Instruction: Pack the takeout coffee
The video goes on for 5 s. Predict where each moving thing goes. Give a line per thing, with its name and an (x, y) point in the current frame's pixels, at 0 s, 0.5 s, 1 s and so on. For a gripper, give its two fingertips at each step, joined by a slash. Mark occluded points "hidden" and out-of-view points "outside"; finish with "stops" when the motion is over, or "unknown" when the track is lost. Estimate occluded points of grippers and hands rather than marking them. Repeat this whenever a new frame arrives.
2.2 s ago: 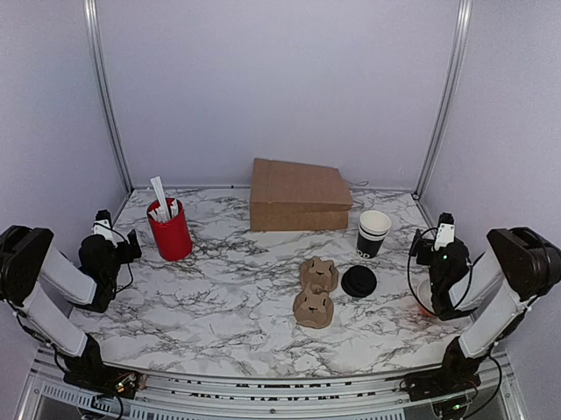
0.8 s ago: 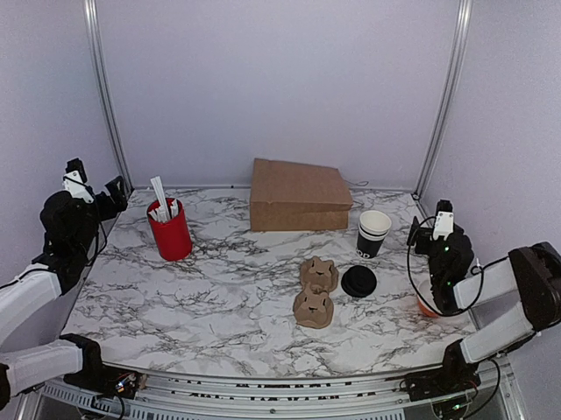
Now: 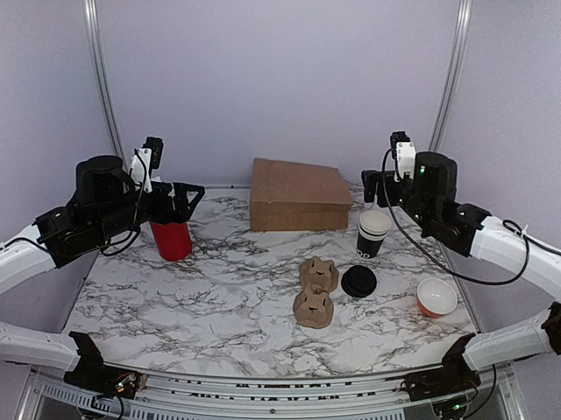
robot's left gripper: (171, 187)/(203, 190) (176, 185)/(210, 182) (184, 193)/(216, 189) (183, 192)/(214, 186) (182, 193)/(214, 187) (183, 196)/(214, 189) (183, 196)/(214, 189) (184, 197)/(215, 190) (184, 197)/(215, 190) (187, 201)/(218, 194) (187, 201)/(218, 194)
robot's right gripper: (364, 174)/(401, 172) (380, 188)/(412, 193) (391, 209)/(405, 213) (385, 217)/(393, 219) (386, 217)/(391, 219) (386, 221)/(387, 221) (385, 217)/(385, 217) (383, 217)/(383, 217) (381, 216)/(385, 217) (382, 217)/(386, 218) (385, 217)/(386, 218)

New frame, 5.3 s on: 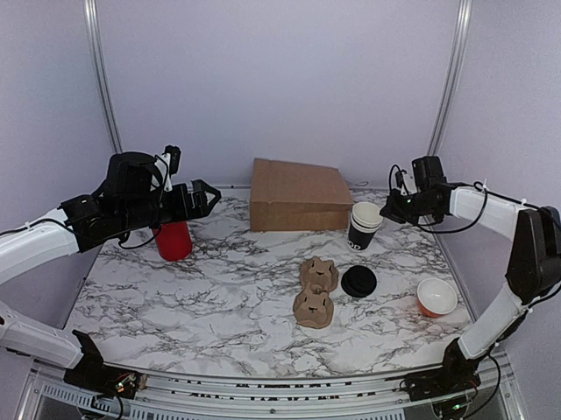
black paper cup: (362, 229) (355, 234) (352, 239) (352, 239) (352, 239) (352, 238) (353, 234) (354, 231) (338, 226) (294, 222) (274, 240)
black paper cup: (365, 223) (357, 227) (354, 232) (353, 232) (353, 232) (353, 231) (354, 227) (355, 224) (341, 220) (299, 216) (277, 234)
robot's left gripper: (188, 202)/(219, 195) (193, 207)/(224, 200) (196, 209)/(227, 202) (197, 210)/(227, 203) (201, 214)/(231, 208) (201, 214)/(232, 207) (200, 215)/(231, 209) (199, 214)/(230, 208) (202, 214)/(232, 206) (223, 228)/(250, 217) (236, 239)/(261, 223)
robot's right gripper: (382, 213)/(382, 213) (377, 213)/(377, 213) (370, 221)/(371, 221) (364, 213)/(376, 215) (339, 218)/(351, 215) (339, 229)/(347, 226) (340, 227)/(343, 226) (343, 226)/(343, 226) (336, 217)/(337, 216) (292, 204)/(293, 204) (267, 226)/(268, 226)

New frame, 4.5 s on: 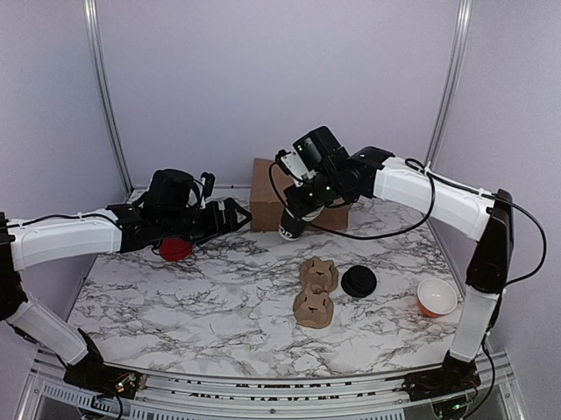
black paper cup: (295, 222) (274, 240) (271, 244) stops
black paper cup: (299, 216) (277, 234) (274, 237) (275, 233) (288, 213) (345, 218) (377, 233) stops
robot's left gripper: (223, 228)/(250, 217) (236, 239)/(261, 223) (235, 245)/(260, 229) (233, 249)/(258, 233) (232, 244)/(259, 230) (227, 238)/(254, 226) (219, 231)/(248, 221) stops
robot's right gripper: (292, 204)/(293, 204) (267, 226)/(268, 226) (263, 229)/(264, 228) (263, 221)/(264, 221) (274, 206)/(275, 206) (332, 202)/(333, 202) (371, 225)/(373, 224) (362, 227)/(375, 224) (356, 216)/(383, 212) (354, 267)/(384, 262) (351, 274)/(377, 272)

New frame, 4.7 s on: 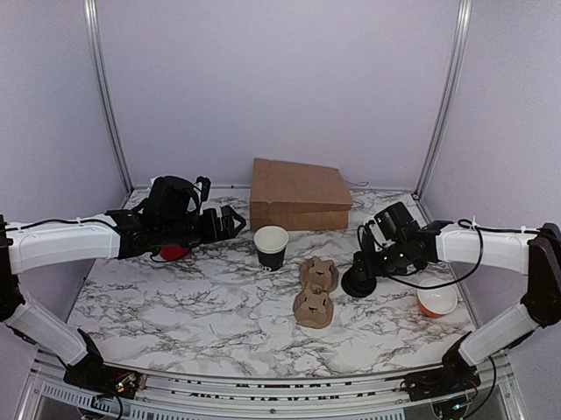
black paper cup: (271, 249) (271, 249) (271, 249) (271, 249) (271, 249) (271, 249) (272, 249) (271, 253) (264, 267) (252, 283) (245, 289)
black plastic lid: (359, 279) (360, 279) (361, 275) (362, 271) (360, 259) (358, 248) (356, 243) (356, 243) (352, 244) (335, 241) (315, 239)
robot's left gripper: (215, 231)/(244, 223) (215, 231)/(245, 223) (219, 235)/(248, 227) (223, 236)/(252, 230) (237, 236)/(255, 235) (246, 238)/(258, 238) (251, 241)/(260, 241) (257, 241)/(257, 241) (250, 245)/(250, 245) (236, 270)/(236, 270) (226, 271)/(233, 273)
robot's right gripper: (353, 271)/(381, 268) (352, 278)/(377, 276) (351, 279)/(373, 278) (352, 271)/(374, 270) (352, 258)/(375, 257) (348, 244)/(370, 243) (348, 243)/(369, 242) (348, 243)/(369, 242) (346, 242)/(368, 242) (326, 240)/(348, 237) (307, 242)/(329, 236)

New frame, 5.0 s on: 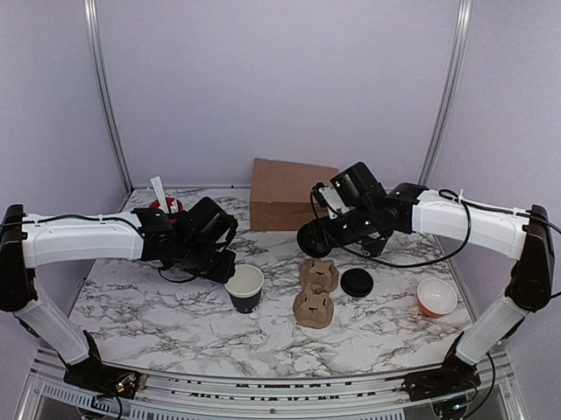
black plastic lid: (314, 240) (276, 248) (241, 266) (242, 268) (243, 274) (243, 275) (241, 273) (242, 273) (243, 271) (247, 268) (250, 267)
robot's left gripper: (225, 271)/(233, 273) (195, 247)/(211, 248) (192, 256)/(206, 252) (188, 252)/(201, 245) (189, 254)/(201, 247) (193, 255)/(205, 248) (204, 265)/(211, 262) (222, 282)/(227, 280) (224, 283)/(229, 281) (217, 281)/(222, 279) (214, 281)/(220, 279)
robot's right gripper: (305, 242)/(328, 236) (267, 253)/(289, 240) (233, 271)/(254, 254) (233, 275)/(254, 257) (234, 283)/(254, 264) (235, 286)/(254, 267) (232, 282)/(252, 263) (234, 283)/(254, 265) (235, 281)/(255, 263) (237, 273)/(258, 255) (242, 271)/(262, 254)

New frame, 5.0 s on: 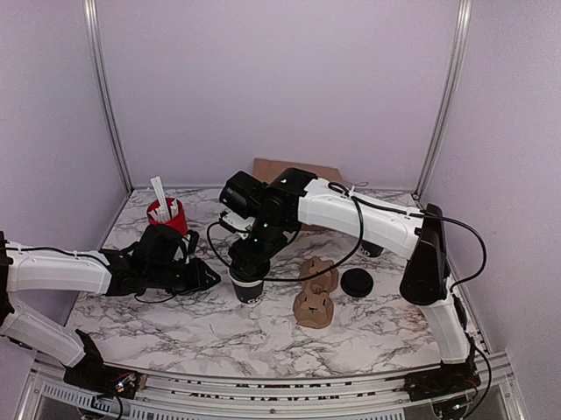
robot's left gripper: (214, 281)/(220, 279) (214, 282)/(219, 280) (214, 282)/(220, 280) (214, 283)/(220, 281) (214, 283)/(220, 281) (214, 283)/(220, 281) (214, 282)/(220, 280) (213, 272)/(221, 269) (213, 264)/(223, 260) (216, 263)/(226, 260) (220, 262)/(229, 260)
robot's right gripper: (242, 271)/(262, 255) (239, 270)/(259, 254) (238, 275)/(258, 258) (238, 275)/(258, 257) (239, 275)/(259, 257) (237, 276)/(258, 258) (235, 277)/(259, 257) (233, 275)/(258, 255) (235, 273)/(260, 254) (244, 264)/(271, 247) (258, 253)/(279, 248)

